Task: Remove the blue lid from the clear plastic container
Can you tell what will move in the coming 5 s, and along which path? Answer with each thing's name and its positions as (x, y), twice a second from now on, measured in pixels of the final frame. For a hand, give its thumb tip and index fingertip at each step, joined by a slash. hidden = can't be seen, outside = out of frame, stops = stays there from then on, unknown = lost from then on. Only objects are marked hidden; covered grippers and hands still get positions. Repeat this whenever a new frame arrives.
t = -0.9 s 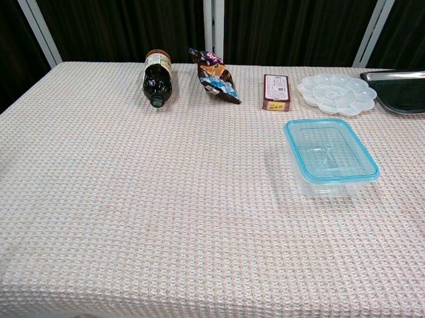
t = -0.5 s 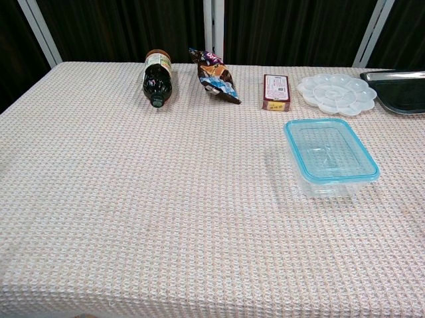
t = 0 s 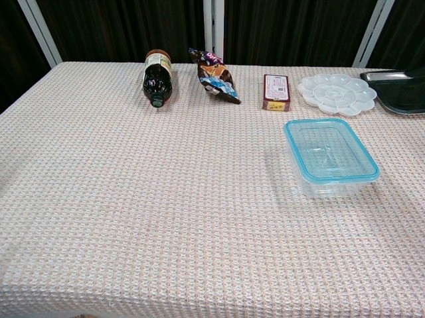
blue plastic lid: (331, 150) (288, 141) (254, 140) (254, 140) (254, 140) (254, 140) (254, 140) (254, 140) (256, 142) (260, 145) (262, 147)
clear plastic container: (329, 159) (287, 151) (253, 149) (253, 149) (253, 149) (253, 149) (253, 149) (253, 149) (255, 151) (259, 154) (260, 155)
left robot hand: outside outside outside outside (113, 145)/(179, 67) (200, 160)/(253, 96) (220, 165)/(261, 108) (222, 165)/(258, 113) (226, 169)/(257, 119) (230, 173)/(258, 123) (232, 176)/(259, 125)
right robot hand: outside (314, 168)/(279, 86) (224, 158)/(189, 77) outside outside outside outside outside (401, 185)/(375, 94) (347, 183)/(327, 89) (302, 182)/(286, 84)

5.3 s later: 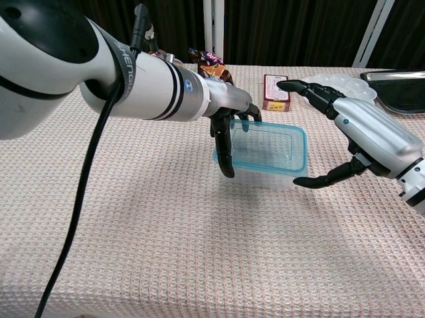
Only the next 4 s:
blue plastic lid: (262, 148) (263, 145) (264, 142) (265, 140) (266, 140) (266, 137) (262, 122) (296, 93) (336, 108)
left robot hand: (232, 177)/(259, 125) (232, 177)/(258, 125) (232, 178)/(258, 126) (232, 178)/(258, 126) (232, 180)/(259, 128) (230, 182)/(262, 129) (211, 172)/(248, 116) (158, 140)/(193, 85) (77, 103)/(100, 39)
right robot hand: (294, 181)/(277, 84) (296, 175)/(280, 89) (299, 168)/(282, 94) (299, 161)/(285, 95) (295, 155)/(289, 115) (291, 142)/(295, 125) (287, 130)/(301, 125) (316, 106)/(339, 105) (353, 119)/(355, 78)

